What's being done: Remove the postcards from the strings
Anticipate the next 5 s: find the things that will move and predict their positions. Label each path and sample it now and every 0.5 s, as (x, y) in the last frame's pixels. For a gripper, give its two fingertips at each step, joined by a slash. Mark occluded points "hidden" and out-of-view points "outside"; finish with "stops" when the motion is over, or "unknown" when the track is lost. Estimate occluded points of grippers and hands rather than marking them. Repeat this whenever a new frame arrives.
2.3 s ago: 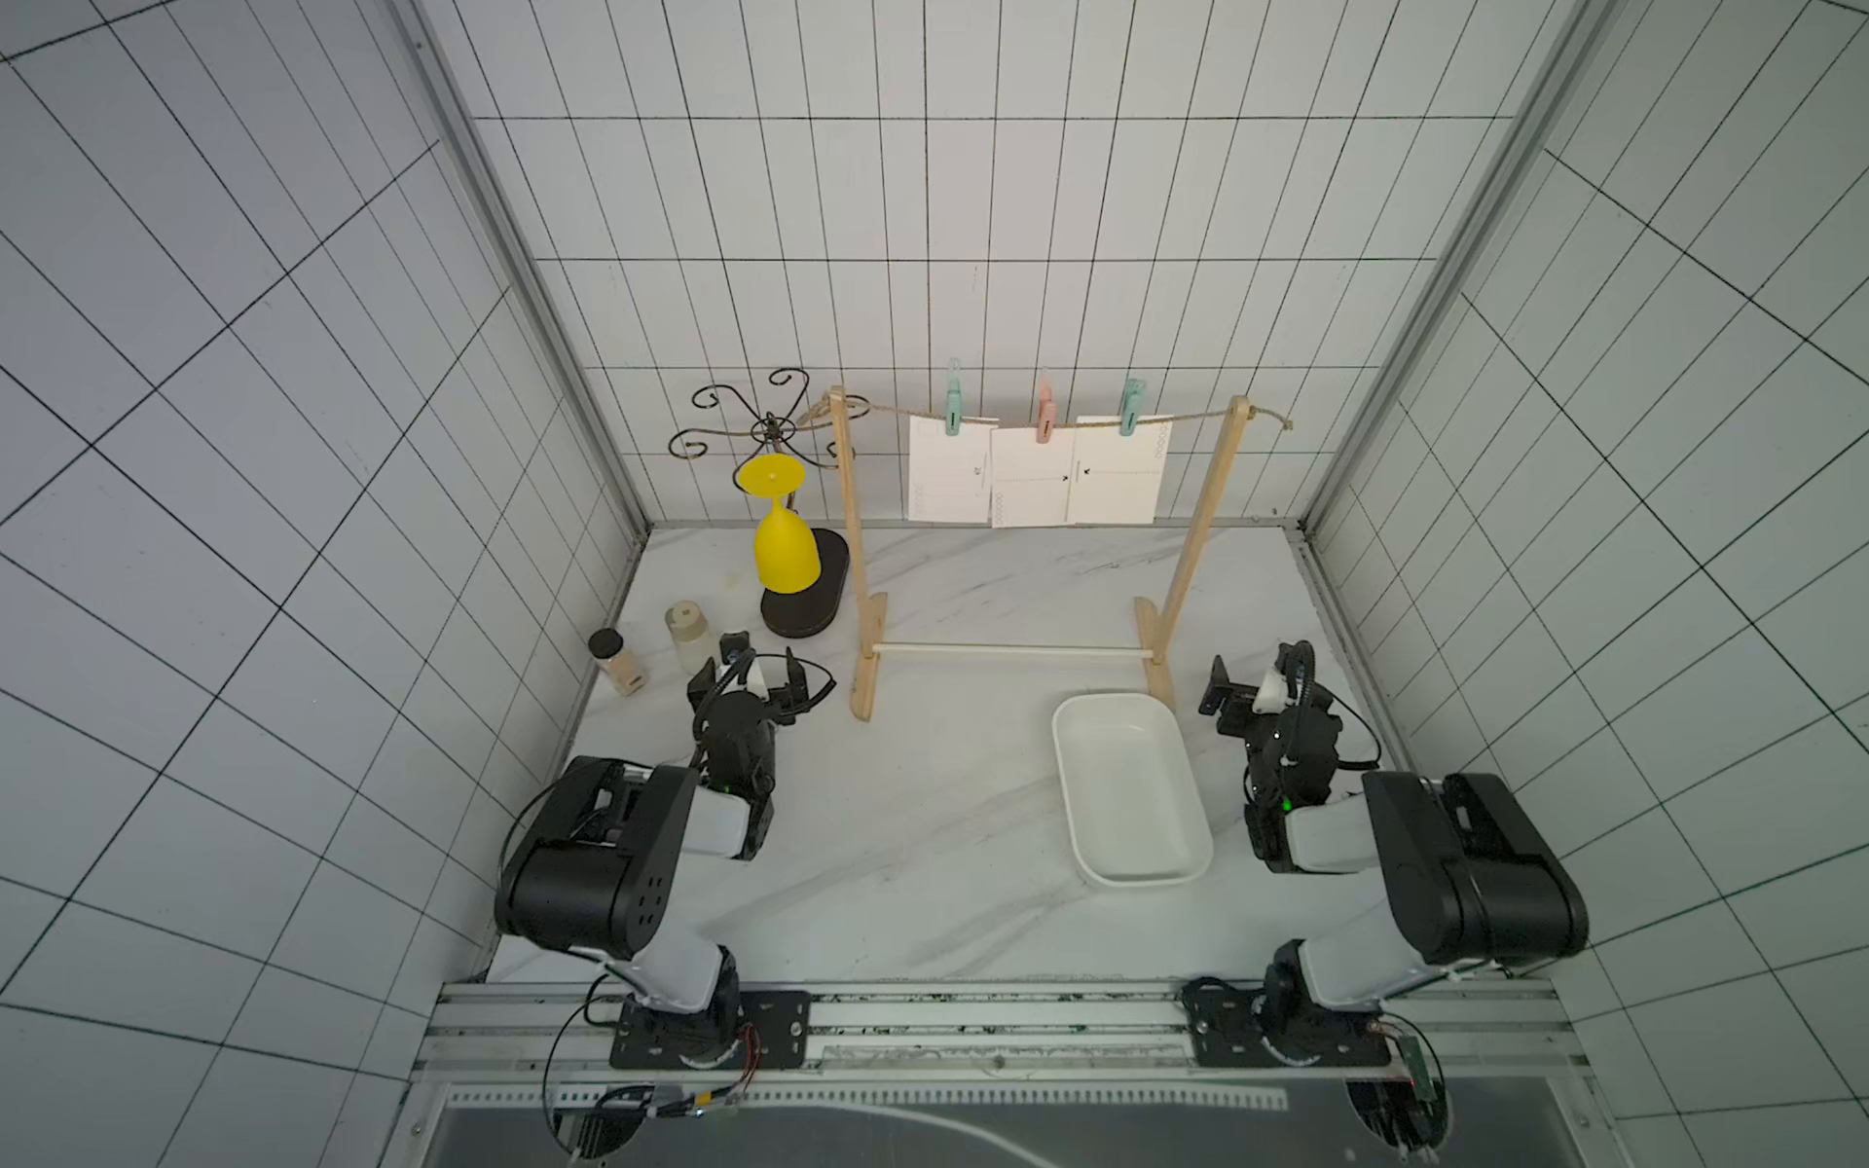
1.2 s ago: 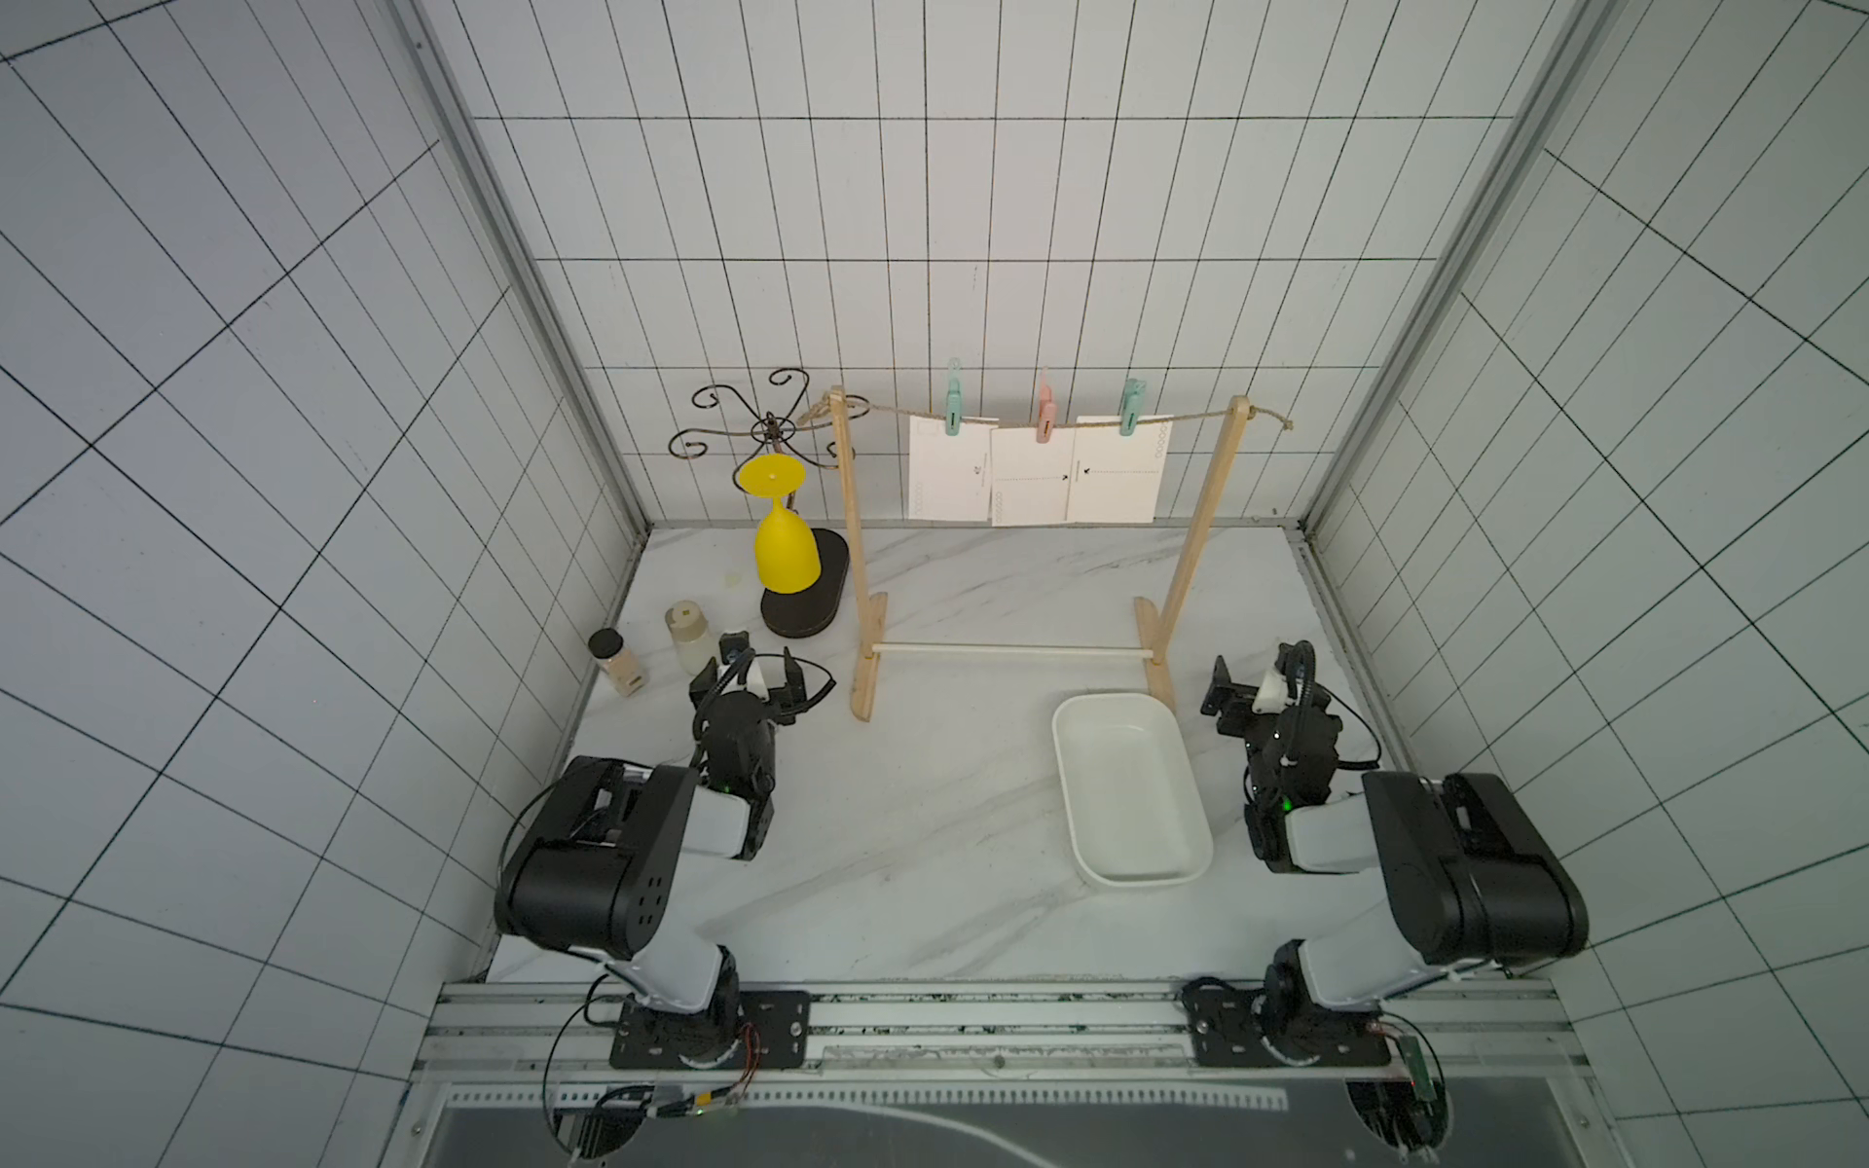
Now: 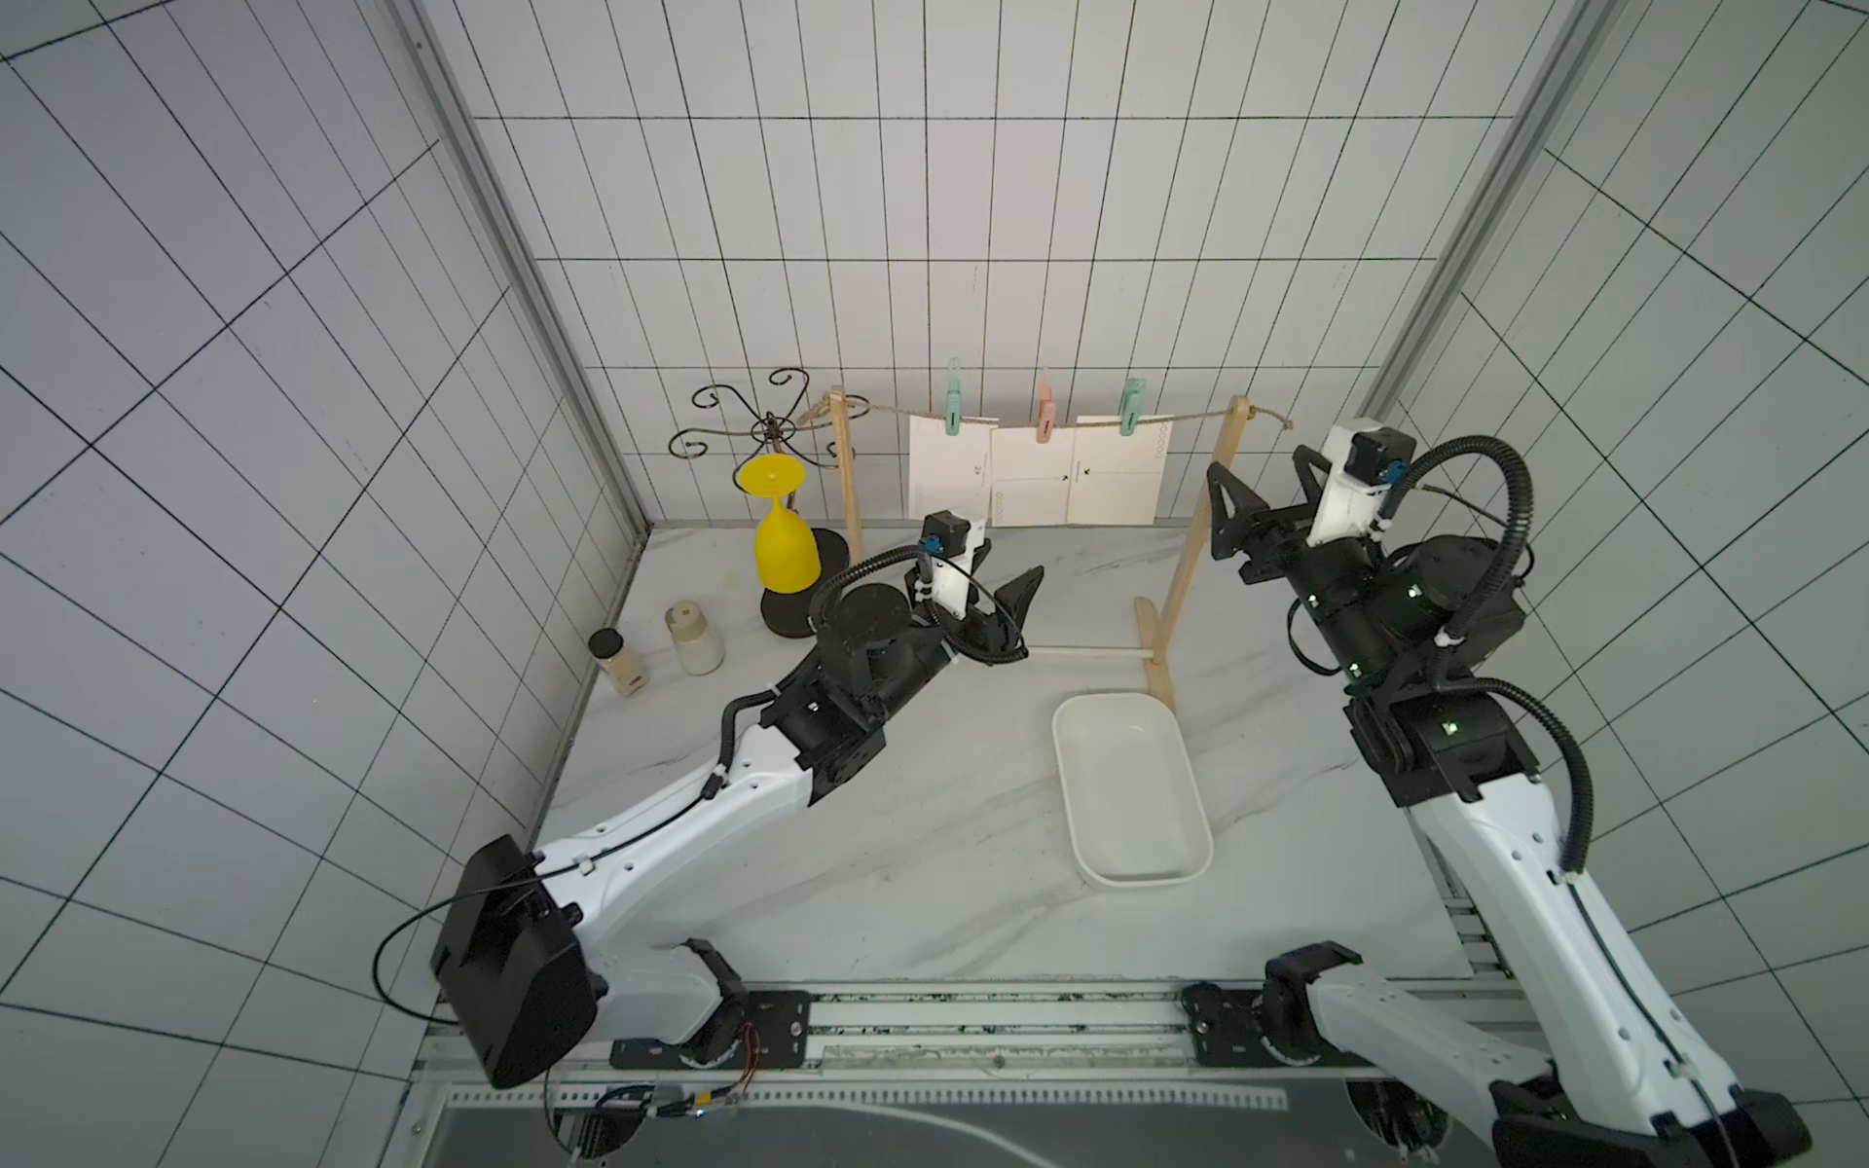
robot's left gripper: (990, 546)/(1038, 571) (1063, 488)/(1113, 514) (1058, 463)/(1105, 485) (1073, 476)/(1117, 497) (1090, 474)/(1128, 495) (1099, 483)/(1129, 501) (1108, 493)/(1124, 503) (1113, 497)/(1113, 497) (1098, 494)/(1098, 495) stops
robot's right gripper: (1206, 470)/(1287, 455) (1147, 388)/(1220, 355) (1173, 351)/(1238, 321) (1171, 340)/(1232, 310) (1175, 340)/(1235, 310) (1177, 340)/(1237, 309) (1172, 340)/(1229, 308) (1156, 354)/(1207, 323) (1125, 372)/(1171, 338) (1105, 388)/(1150, 352) (1091, 404)/(1137, 366)

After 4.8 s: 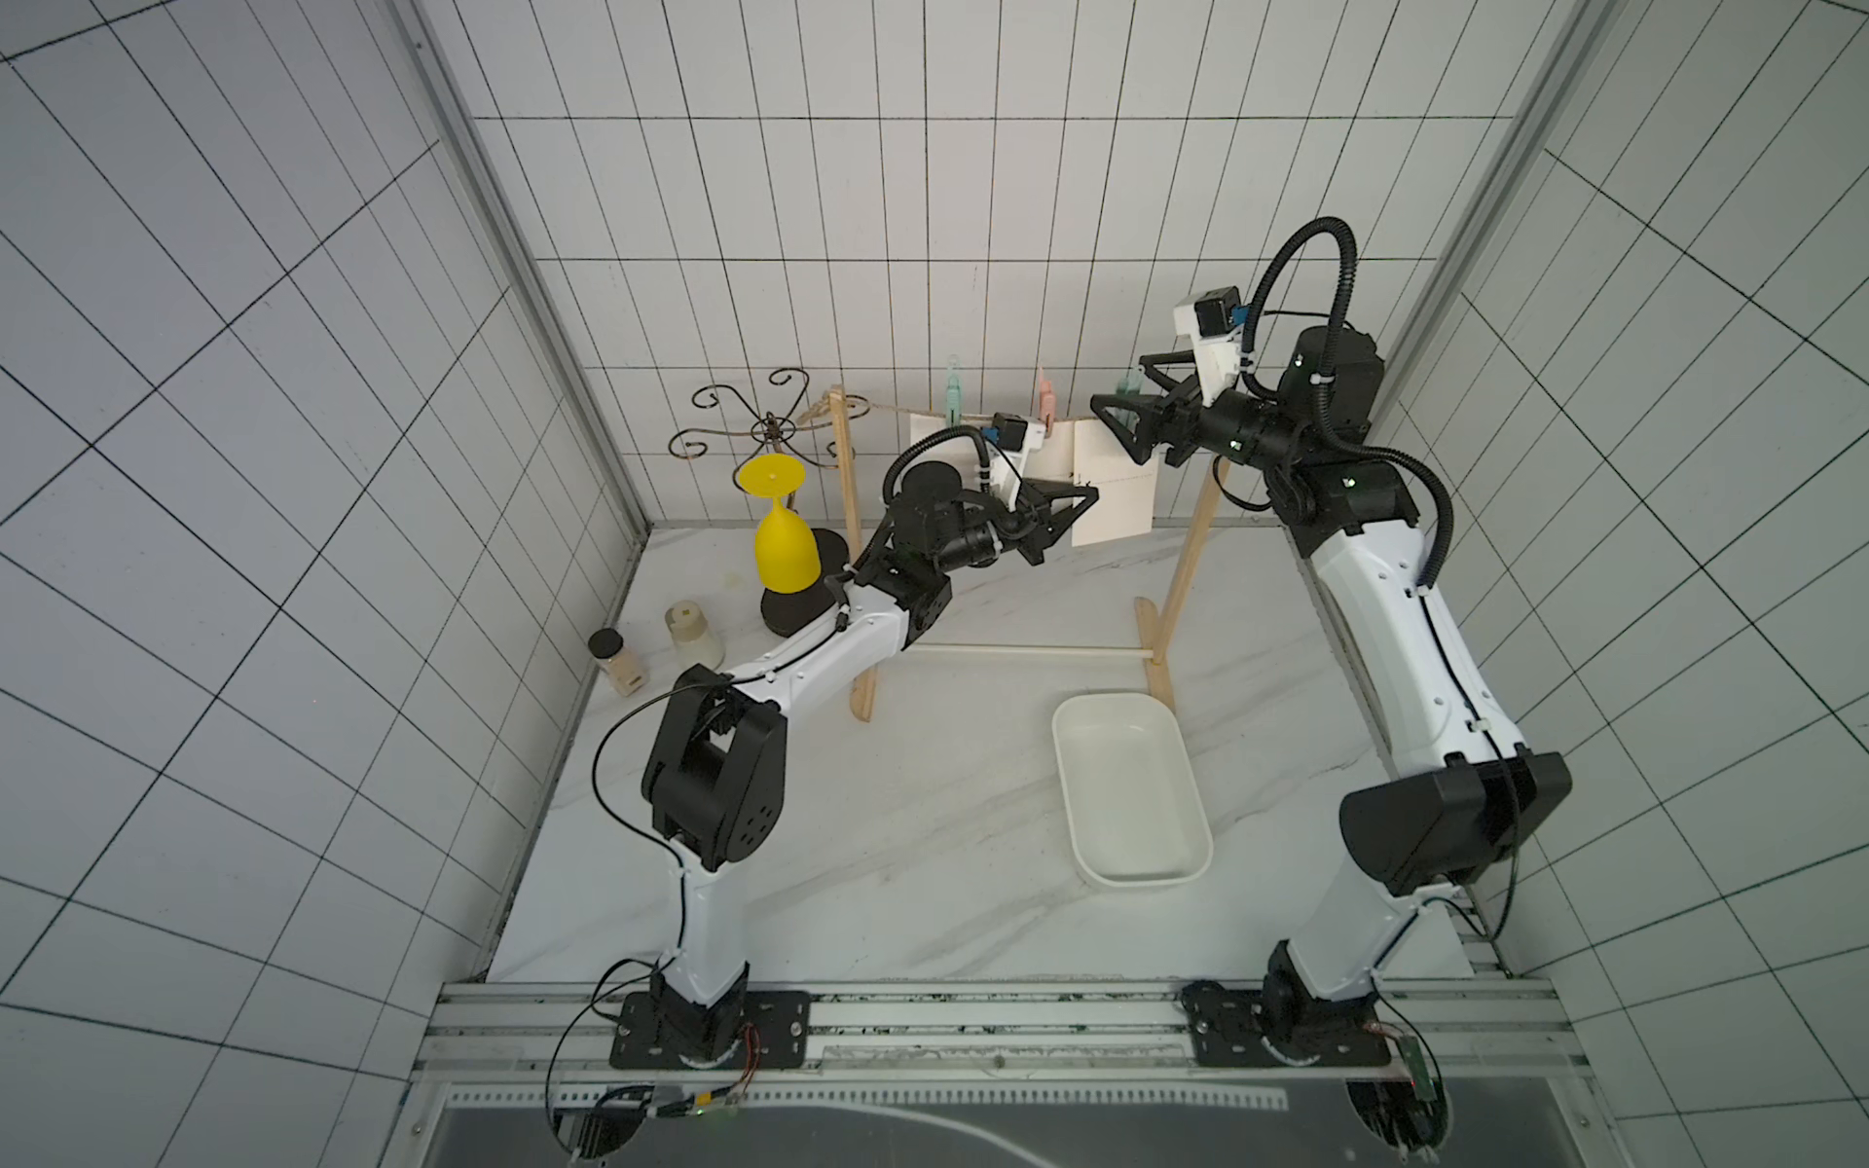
robot's right gripper: (1093, 401)/(1139, 364) (1084, 408)/(1129, 371) (1081, 416)/(1119, 379) (1098, 418)/(1127, 381) (1091, 416)/(1126, 379) (1077, 425)/(1110, 389) (1086, 427)/(1106, 397) (1098, 429)/(1111, 402) stops

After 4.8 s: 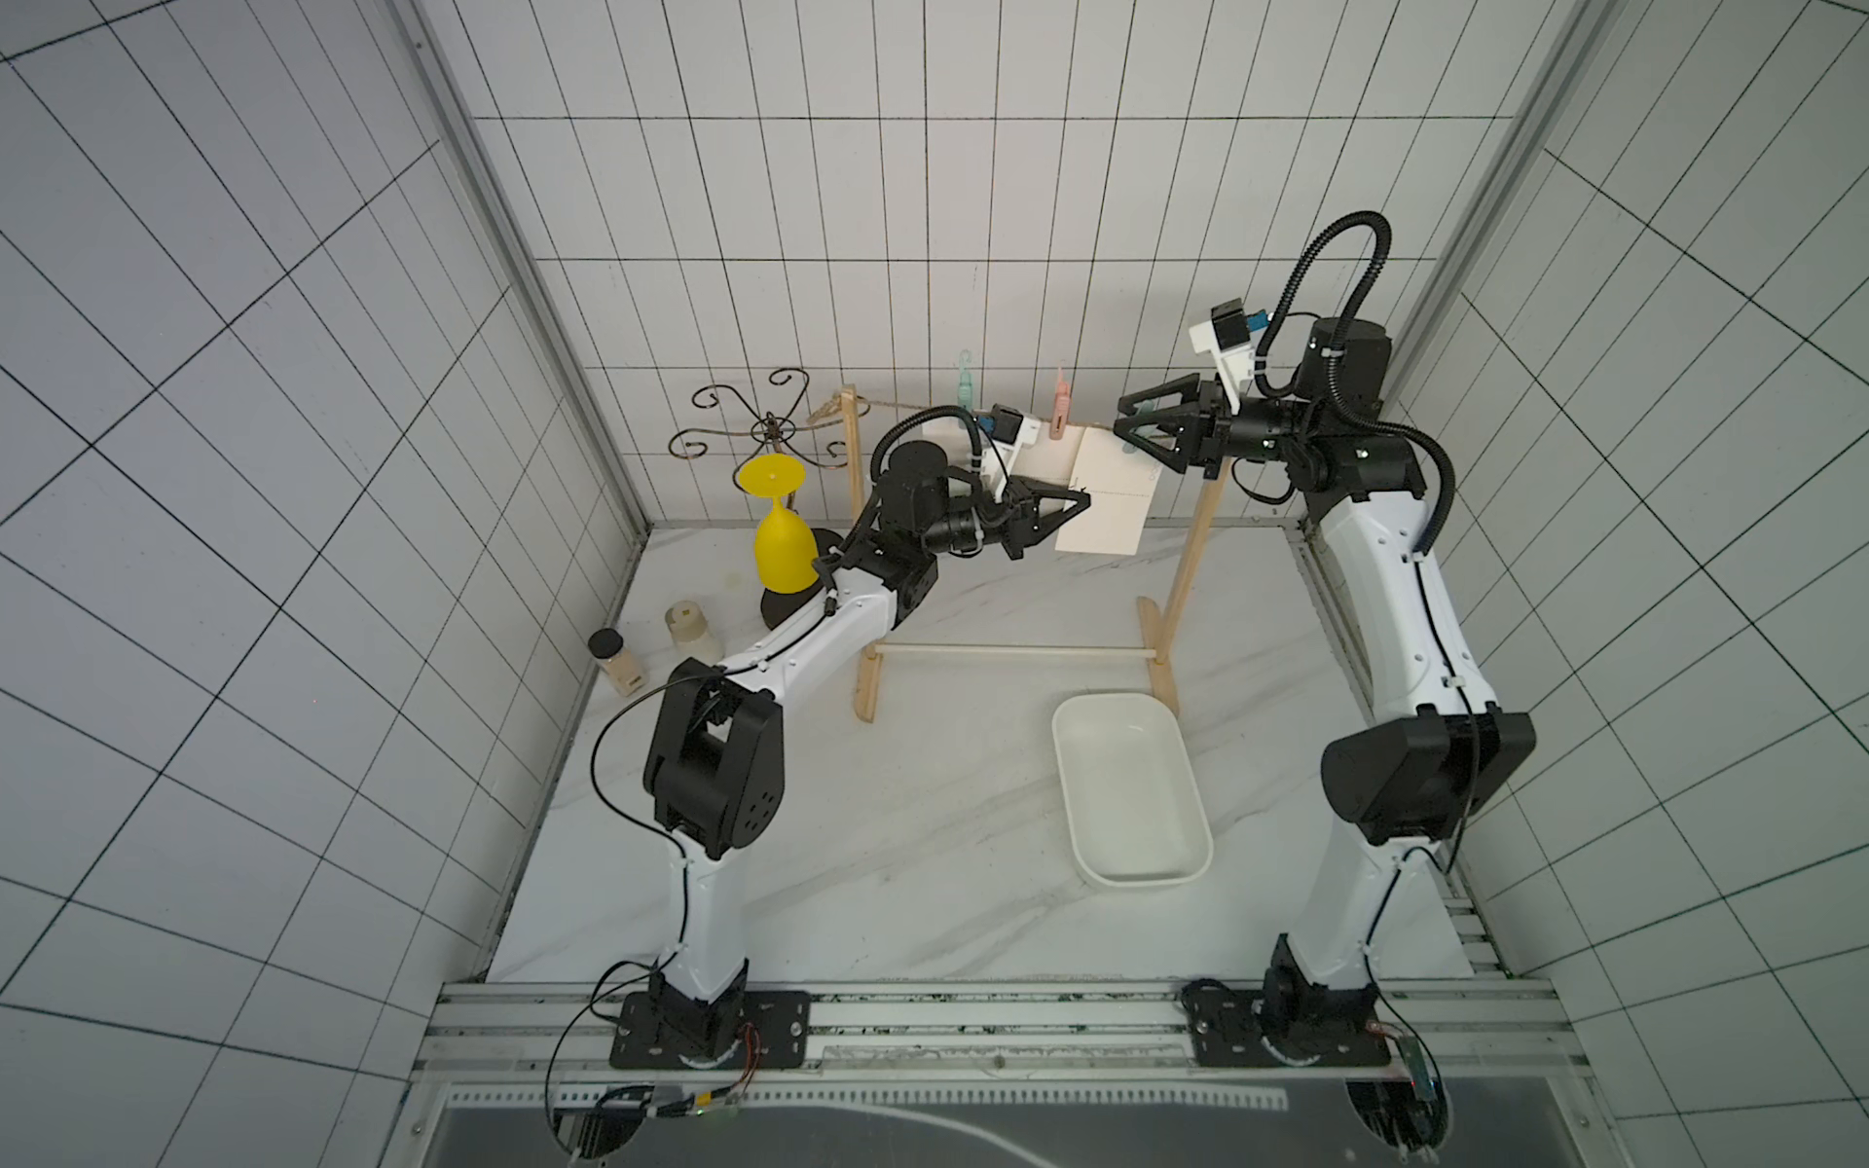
white postcard: (1110, 491) (1110, 493) (1110, 491) (1110, 491) (1110, 493) (1113, 493) (1113, 492) (1113, 494) (1102, 506) (1066, 530) (1003, 650)
teal clothespin: (1142, 426) (1145, 429) (1139, 426) (1139, 426) (1139, 426) (1139, 423) (1137, 420) (1142, 408) (1158, 403) (1177, 445) (1161, 612)
robot's left gripper: (1089, 500)/(1090, 500) (1090, 501)/(1090, 502) (1090, 501)/(1091, 502) (1090, 501)/(1091, 502) (1090, 501)/(1091, 502) (1091, 502)/(1091, 502) (1091, 503)/(1091, 503) (1092, 503)/(1092, 503) (1092, 517)/(1092, 518) (1045, 540)/(1045, 541) (974, 679)/(974, 679)
robot's right gripper: (1118, 426)/(1122, 406) (1120, 419)/(1123, 405) (1120, 423)/(1124, 402) (1121, 419)/(1124, 400) (1122, 416)/(1124, 399) (1126, 408)/(1127, 397) (1126, 405)/(1127, 397) (1135, 385)/(1138, 377) (1148, 360)/(1152, 351) (1178, 409)/(1181, 399) (1149, 597)/(1156, 591)

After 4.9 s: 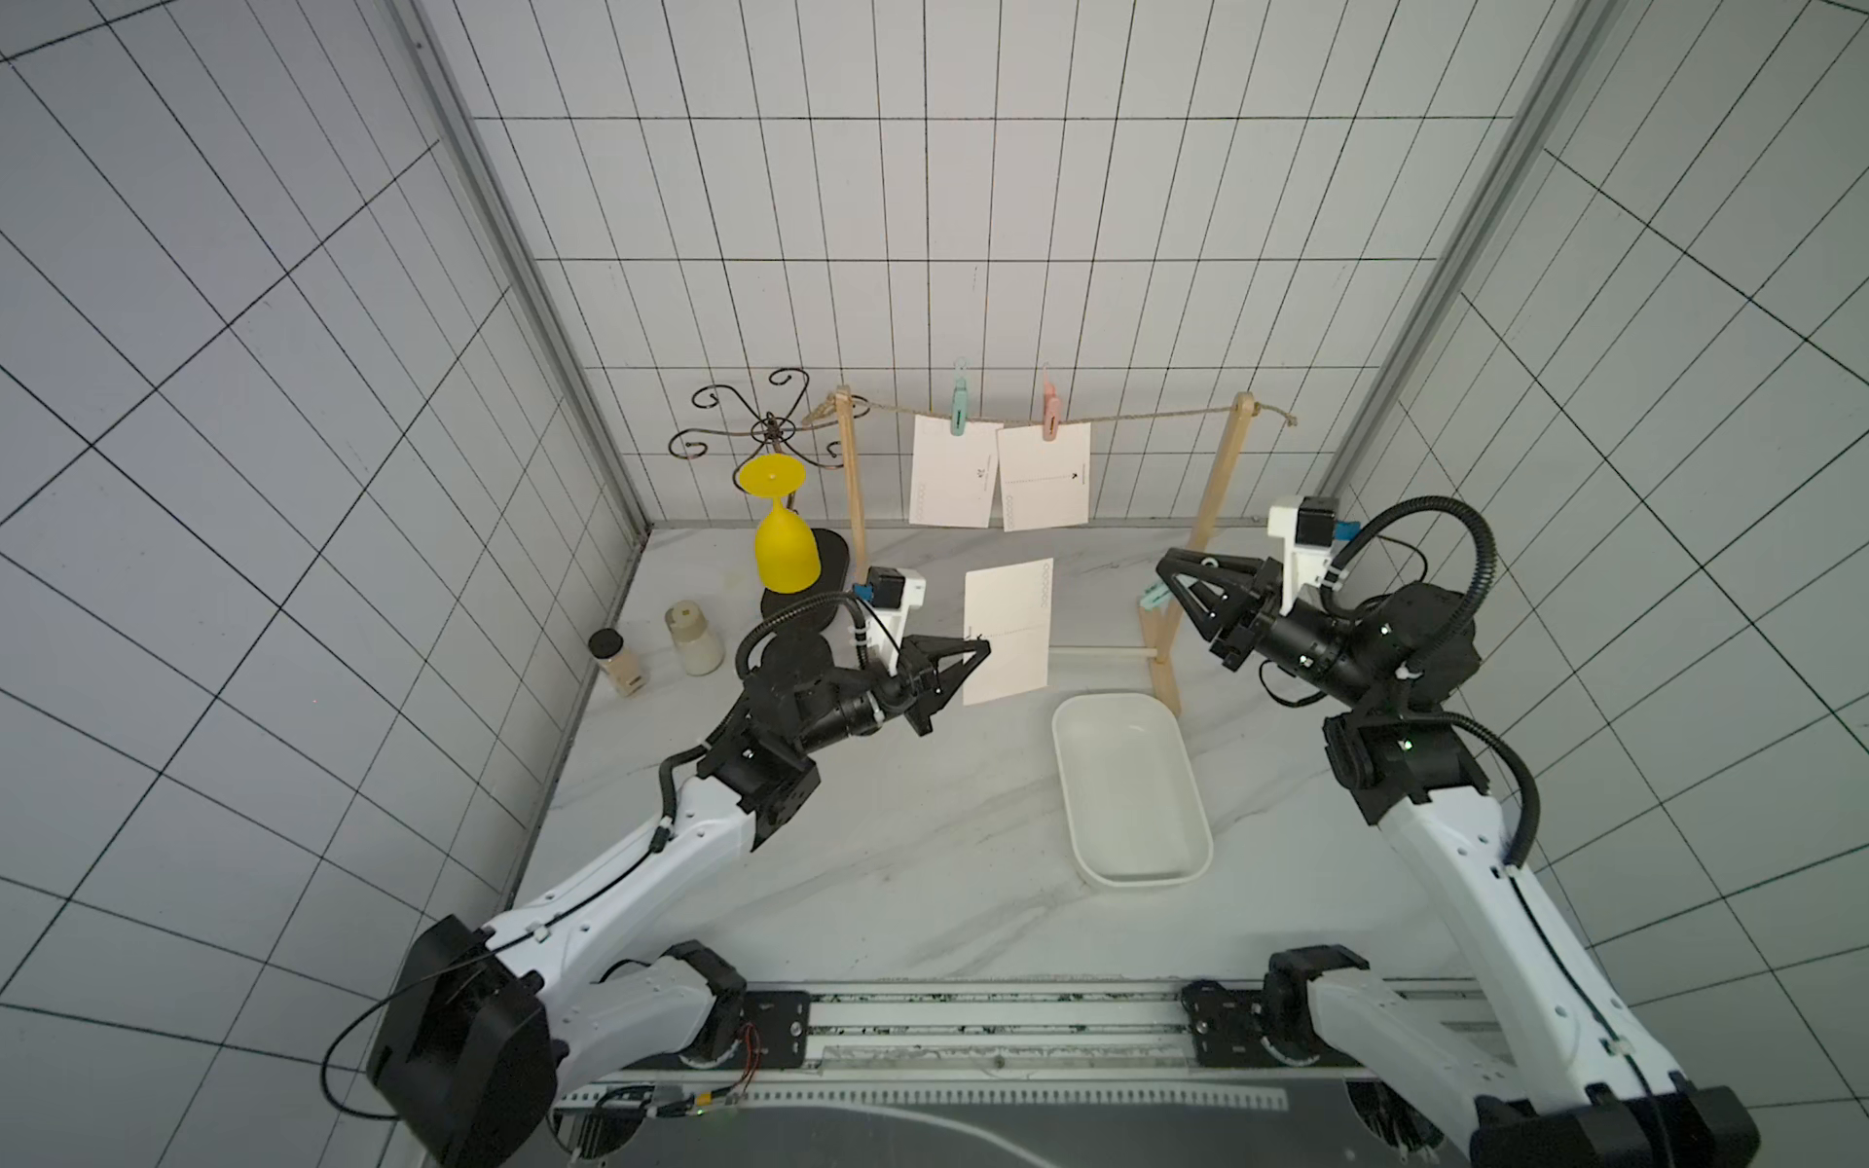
white postcard: (1008, 631) (984, 727) (968, 790) (967, 803) stops
teal clothespin: (1165, 590) (1143, 701) (1130, 770) (1136, 780) stops
robot's left gripper: (986, 644)/(986, 645) (959, 760)/(960, 761) (958, 794)/(962, 794) (930, 782)/(945, 781) (924, 714)/(943, 717) (950, 573)/(976, 579) (981, 507)/(1012, 515) (987, 484)/(1019, 491) (1004, 476)/(1034, 485) (1024, 483)/(1049, 494) (1034, 485)/(1057, 495)
robot's right gripper: (1158, 563)/(1164, 555) (1125, 704)/(1133, 702) (1111, 754)/(1124, 755) (1112, 754)/(1139, 758) (1117, 700)/(1157, 700) (1107, 567)/(1153, 547) (1092, 455)/(1136, 422) (1091, 374)/(1135, 337) (1095, 367)/(1136, 333) (1093, 358)/(1132, 322) (1074, 356)/(1107, 326)

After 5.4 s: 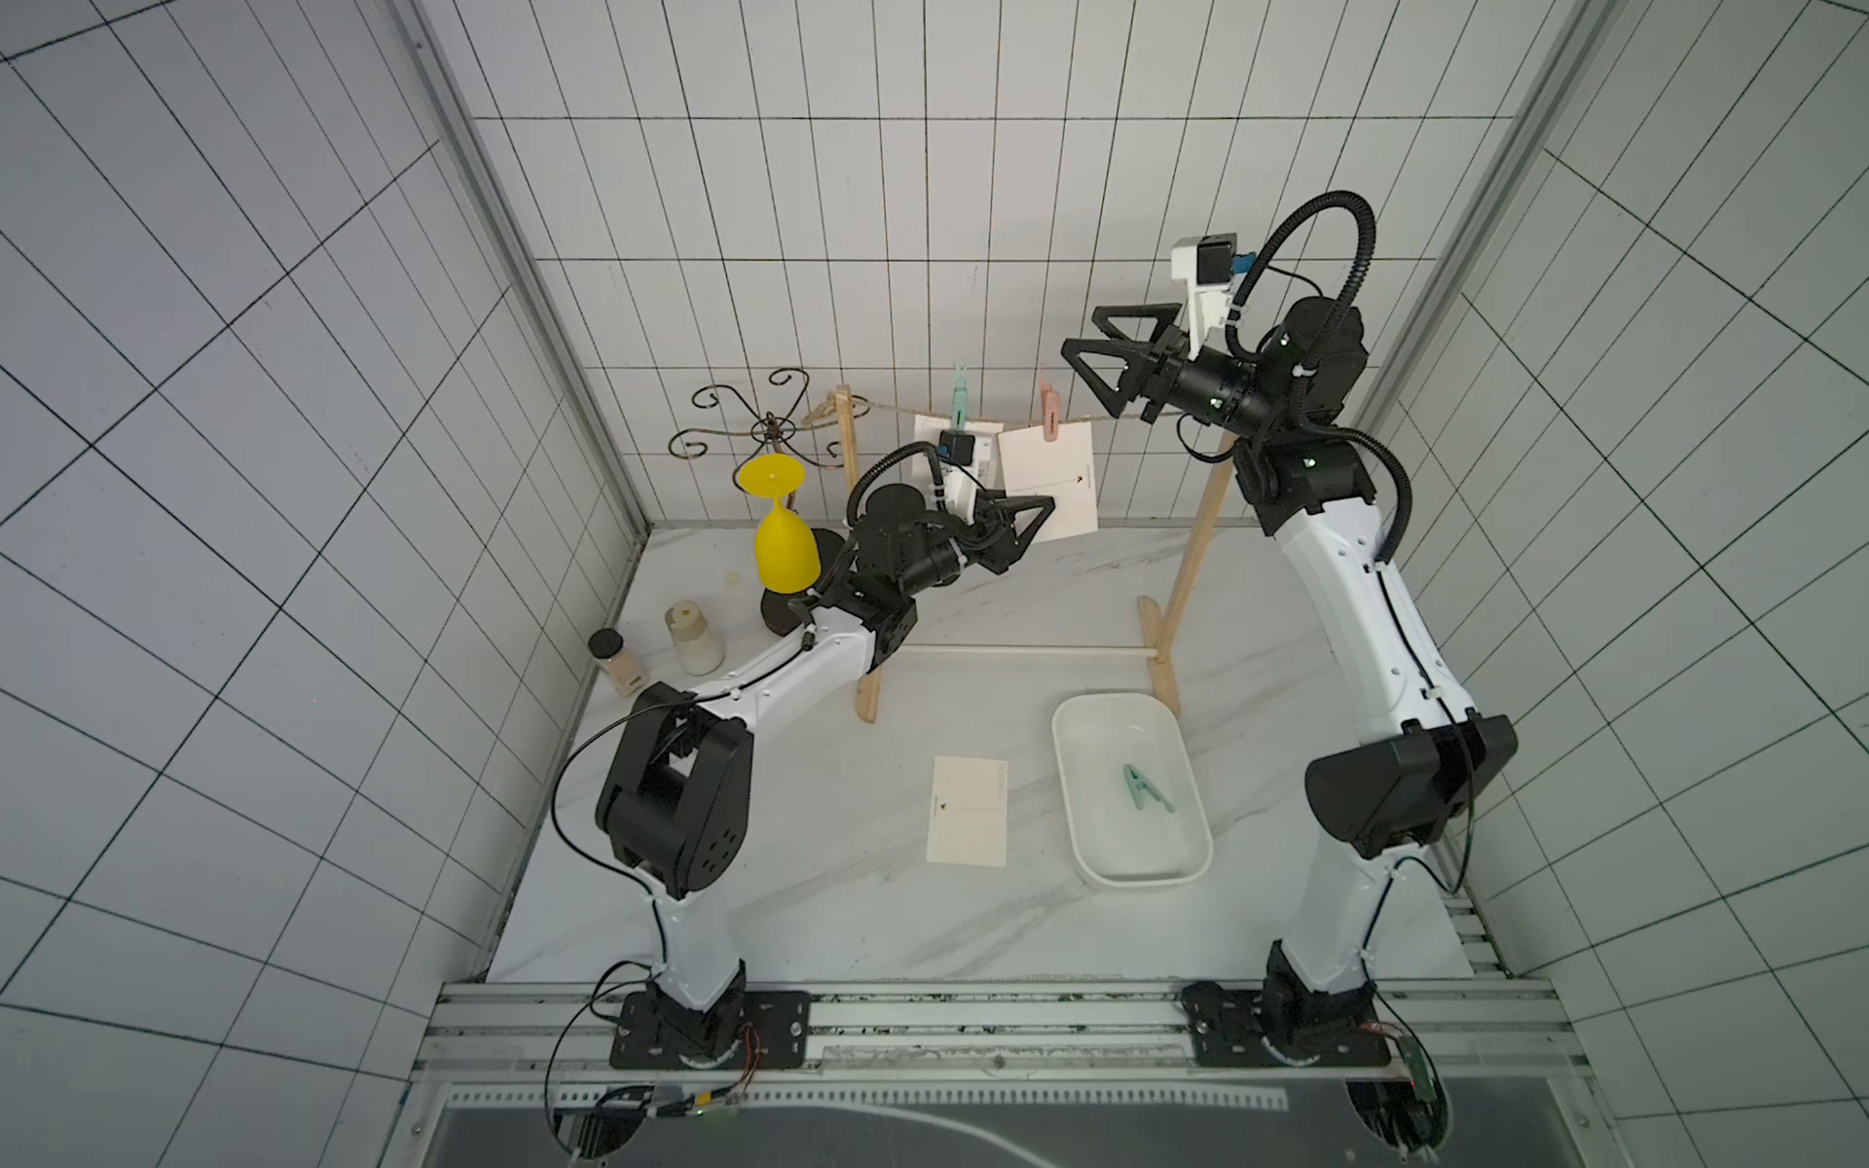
robot's right gripper: (1068, 343)/(1097, 313) (1054, 355)/(1081, 328) (1035, 373)/(1059, 345) (1028, 402)/(1049, 371) (1021, 419)/(1038, 386) (1023, 421)/(1032, 395) stops

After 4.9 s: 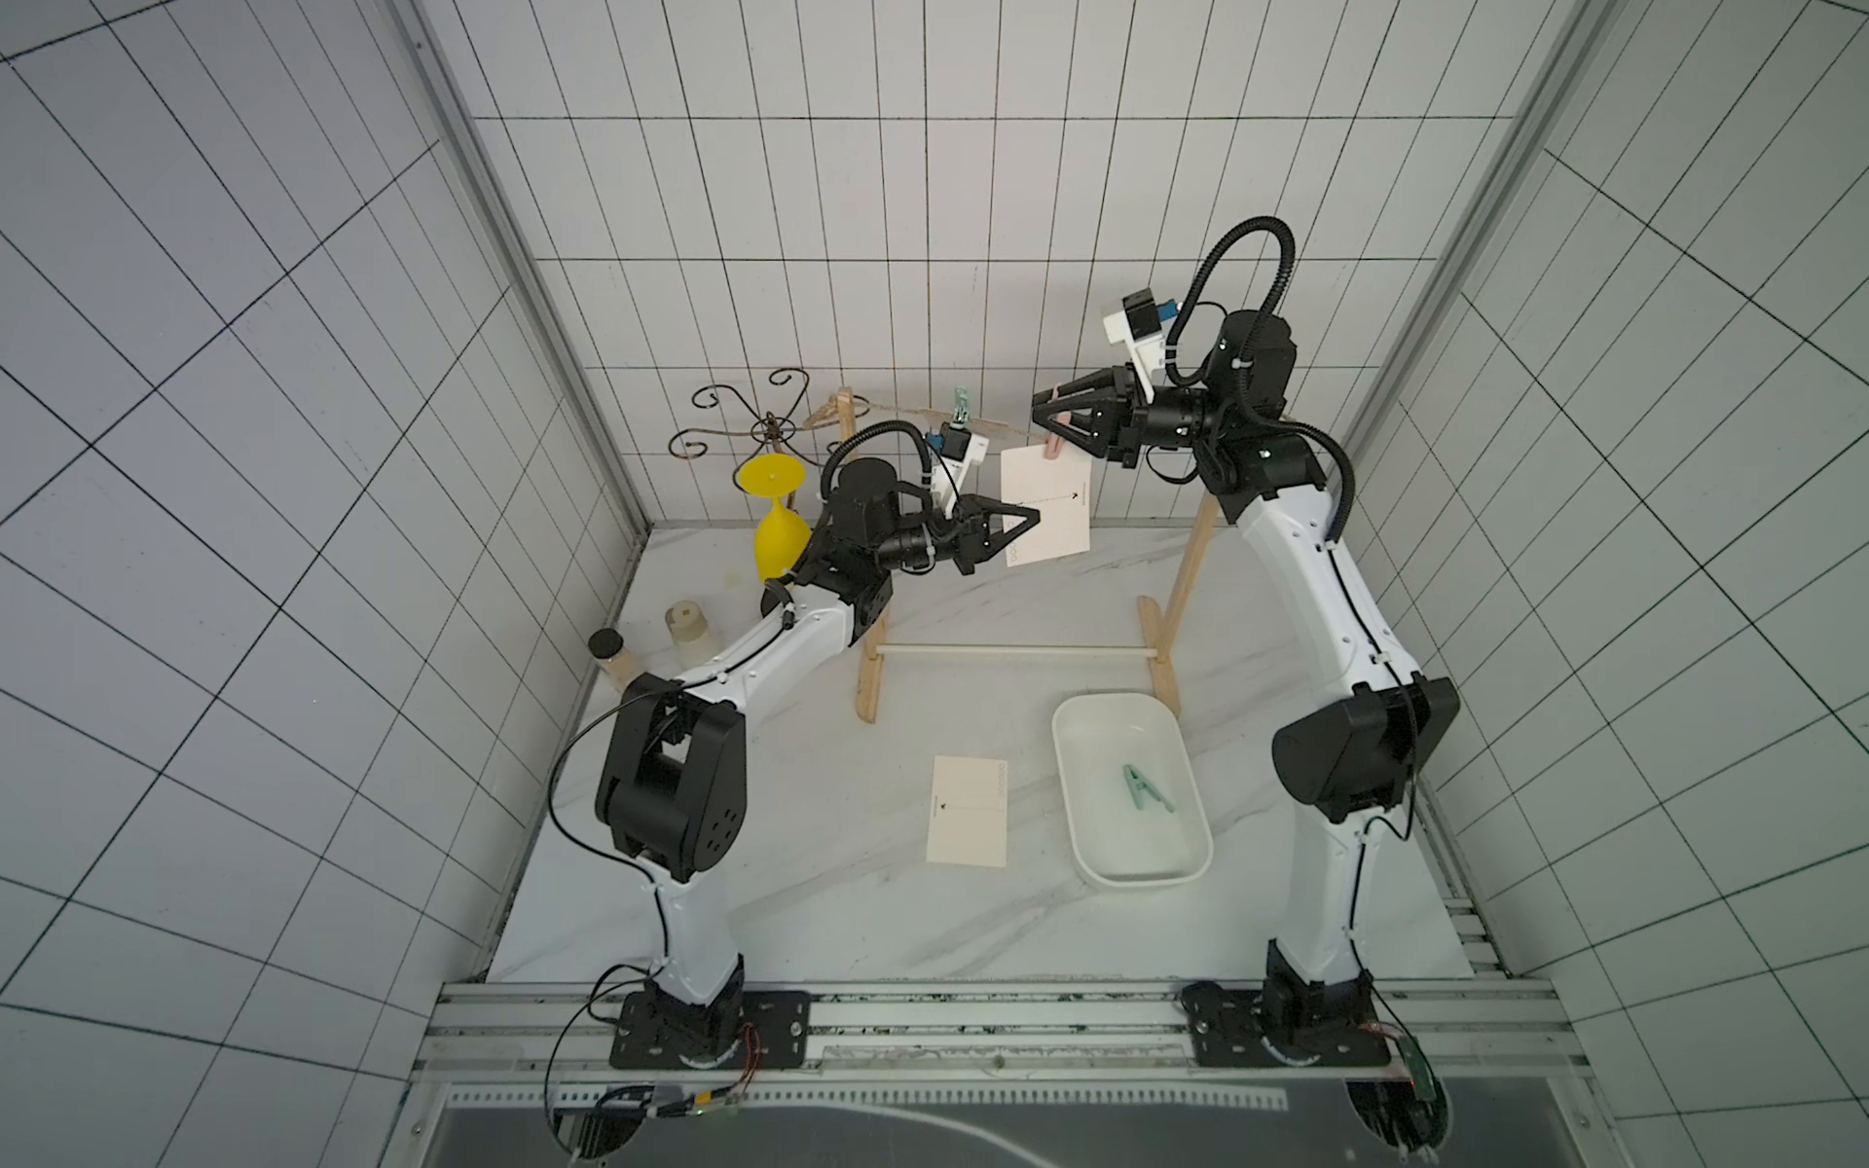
white postcard: (1046, 502) (1046, 499) (1043, 505) (1010, 601) (977, 696) (959, 789) (989, 831) stops
pink clothespin: (1054, 429) (1054, 420) (1063, 391) (1092, 523) (1121, 654) (1141, 769) (1126, 797) (1101, 791) stops
robot's left gripper: (1038, 516)/(1039, 517) (1038, 516)/(1038, 517) (1036, 523)/(1037, 524) (1024, 555)/(1025, 555) (974, 685)/(975, 686) (949, 802)/(950, 802) (939, 809)/(963, 810) (907, 728)/(935, 732) (870, 587)/(909, 590) (870, 522)/(915, 526) (872, 469)/(921, 474)
robot's right gripper: (1033, 414)/(1033, 403) (1034, 399)/(1036, 389) (1044, 362)/(1049, 352) (1102, 390)/(1107, 377) (1120, 606)/(1127, 599) (1124, 745)/(1133, 744) (1116, 766)/(1145, 772) (1120, 744)/(1160, 749) (1090, 612)/(1136, 595) (1067, 497)/(1105, 462) (1040, 441)/(1074, 402)

